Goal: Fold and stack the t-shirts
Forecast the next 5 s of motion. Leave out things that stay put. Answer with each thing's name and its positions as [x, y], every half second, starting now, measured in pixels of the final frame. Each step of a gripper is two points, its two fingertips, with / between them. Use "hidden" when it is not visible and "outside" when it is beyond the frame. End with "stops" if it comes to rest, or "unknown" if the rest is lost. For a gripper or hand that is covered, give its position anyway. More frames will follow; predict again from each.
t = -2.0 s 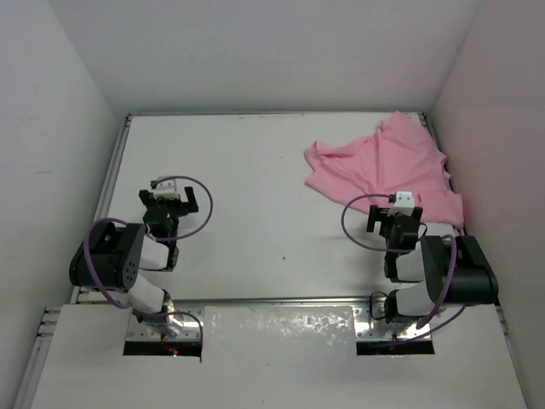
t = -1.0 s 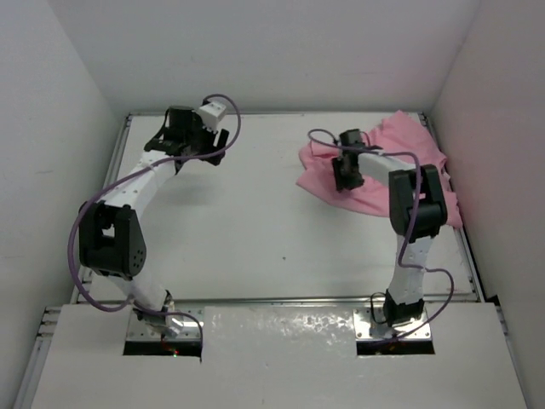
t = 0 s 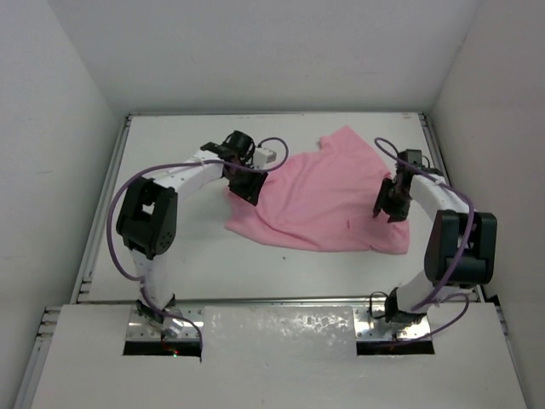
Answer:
pink t-shirt: [324, 200] [324, 200] [325, 199] [311, 150] [327, 109] [332, 136] [334, 160] [331, 160] [331, 160] [331, 160] [292, 97]
robot's left gripper: [250, 200]/[257, 204] [242, 198]/[251, 202] [243, 203]/[245, 203] [240, 129]/[242, 129] [172, 17]/[174, 17] [241, 118]/[246, 121] [278, 156]/[289, 163] [251, 151]/[270, 150] [266, 157]/[276, 157] [265, 151]/[266, 151] [207, 28]/[208, 28]
robot's right gripper: [374, 216]/[387, 220] [380, 217]/[400, 223] [381, 224]/[388, 226] [387, 142]/[387, 142] [417, 26]/[417, 26] [355, 145]/[356, 145] [390, 168]/[391, 168] [378, 188]/[379, 188] [379, 189]/[379, 189] [381, 179]/[382, 179] [399, 39]/[399, 40]

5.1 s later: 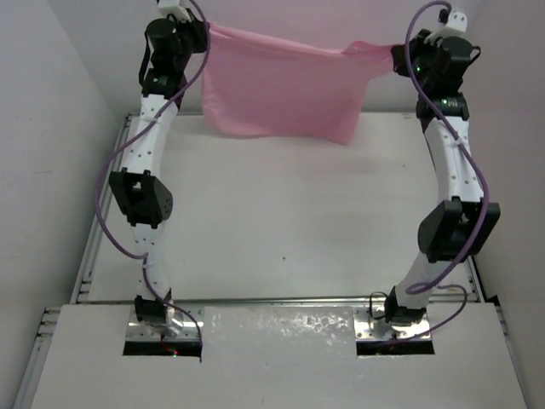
pink t-shirt: [286, 88] [304, 147] [292, 192] [284, 117] [278, 87] [280, 143] [281, 200] [282, 201] [282, 199] stops
robot's left gripper: [208, 26]/[209, 26] [205, 163]/[207, 163] [189, 216]/[191, 216] [196, 57]/[197, 57] [193, 21]/[195, 22] [197, 164]/[198, 164] [188, 223]/[190, 224] [190, 215]/[191, 216] [191, 213]/[193, 213] [174, 187]/[188, 189] [169, 196]/[184, 198]
robot's right gripper: [397, 49]/[397, 49] [356, 206]/[356, 206] [357, 239]/[358, 239] [370, 42]/[370, 43] [384, 44]/[384, 44] [362, 197]/[362, 197] [356, 249]/[356, 249] [352, 219]/[352, 219] [350, 213]/[350, 213] [348, 203]/[349, 203] [346, 193]/[358, 192]

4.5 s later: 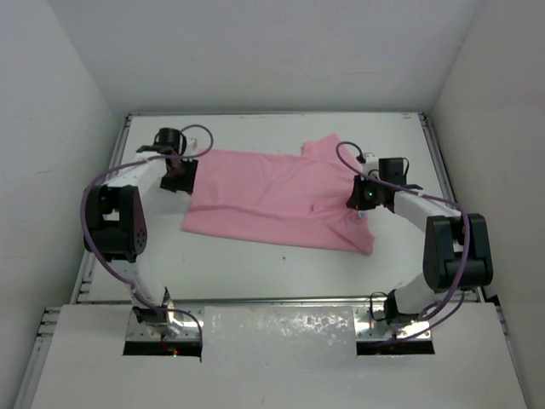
pink t-shirt: [282, 198] [282, 197] [283, 195] [283, 195] [281, 202] [280, 213] [280, 214] [280, 214] [280, 214] [280, 215] [278, 224]
robot's left gripper: [176, 192]/[189, 193] [168, 193]/[184, 194] [173, 200]/[192, 203] [188, 219]/[195, 220] [190, 228]/[192, 228] [175, 239]/[190, 245] [173, 150]/[192, 154] [184, 167]/[200, 165] [191, 171]/[205, 169] [200, 178]/[201, 178] [192, 176]/[193, 177]
robot's right gripper: [348, 204]/[349, 204] [346, 194]/[356, 192] [365, 195]/[387, 198] [361, 241]/[378, 246] [369, 248]/[370, 248] [364, 248]/[390, 256] [341, 146]/[363, 149] [322, 143]/[346, 149] [323, 147]/[330, 148] [329, 156]/[330, 156] [349, 187]/[349, 187]

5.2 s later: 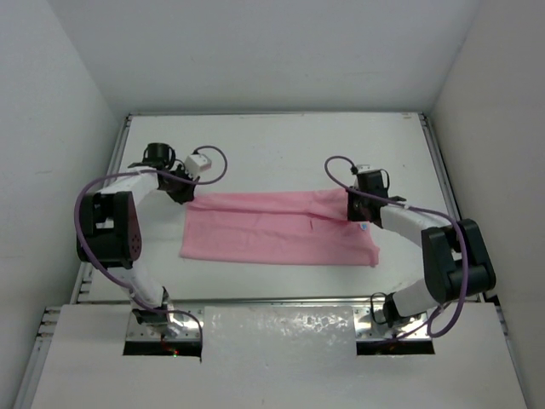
robot's left gripper: [193, 198]/[194, 199] [192, 199]/[192, 200] [175, 181]/[181, 192] [210, 190]/[215, 198] [204, 197]/[210, 205] [198, 200]/[205, 210] [197, 204]/[204, 215] [197, 189]/[205, 197] [194, 196]/[202, 204] stops
robot's right gripper: [349, 214]/[350, 214] [348, 210]/[349, 210] [346, 217]/[346, 217] [346, 220]/[347, 220] [347, 222]/[347, 222] [346, 222]/[347, 222] [350, 223]/[355, 221] [318, 200]/[318, 200] [313, 216]/[314, 215] [309, 220]/[309, 220] [317, 224]/[317, 224]

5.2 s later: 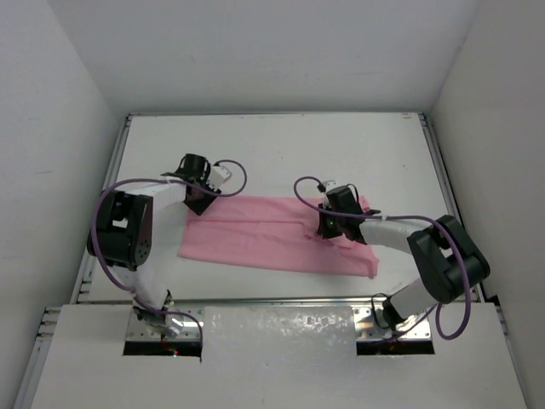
pink t-shirt: [278, 233] [278, 233] [278, 233] [278, 234] [279, 227] [286, 199] [294, 193] stops
robot's left gripper: [194, 202]/[202, 210] [193, 195]/[202, 203] [187, 169]/[198, 175] [184, 185]/[196, 191] [183, 184]/[195, 190] [186, 183]/[198, 189] [191, 186]/[203, 192] [191, 180]/[203, 186] [192, 179]/[203, 185] [197, 175]/[209, 182] [194, 175]/[206, 181]
robot's right gripper: [319, 231]/[320, 231] [330, 210]/[331, 210] [365, 225]/[374, 227] [363, 263]/[374, 268] [369, 252]/[370, 253] [357, 154]/[361, 156] [354, 130]/[372, 137] [368, 122]/[376, 123] [310, 228]/[321, 232] [289, 251]/[300, 257] [283, 249]/[291, 254]

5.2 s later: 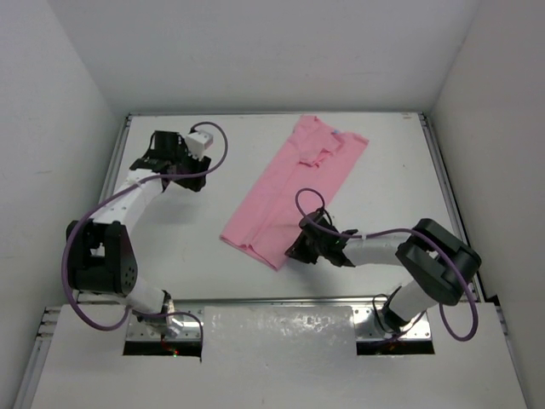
pink t-shirt: [295, 193] [305, 197] [317, 206] [319, 210] [320, 209] [324, 201] [326, 183] [328, 178] stops
robot's left gripper: [194, 177]/[206, 184] [222, 192]/[228, 204] [268, 260]/[258, 270] [278, 271]/[266, 279] [277, 278]/[276, 279] [289, 242]/[288, 243] [302, 188]/[302, 190] [303, 171]/[303, 172] [296, 173]/[298, 177] [287, 147]/[295, 157] [299, 168]/[303, 179]
robot's right gripper: [287, 252]/[290, 254] [316, 259]/[316, 259] [342, 270]/[343, 270] [340, 272]/[351, 276] [332, 279]/[338, 282] [347, 258]/[348, 258] [358, 210]/[359, 210] [360, 190]/[360, 190] [357, 187]/[363, 190] [370, 170]/[374, 173] [358, 207]/[359, 207]

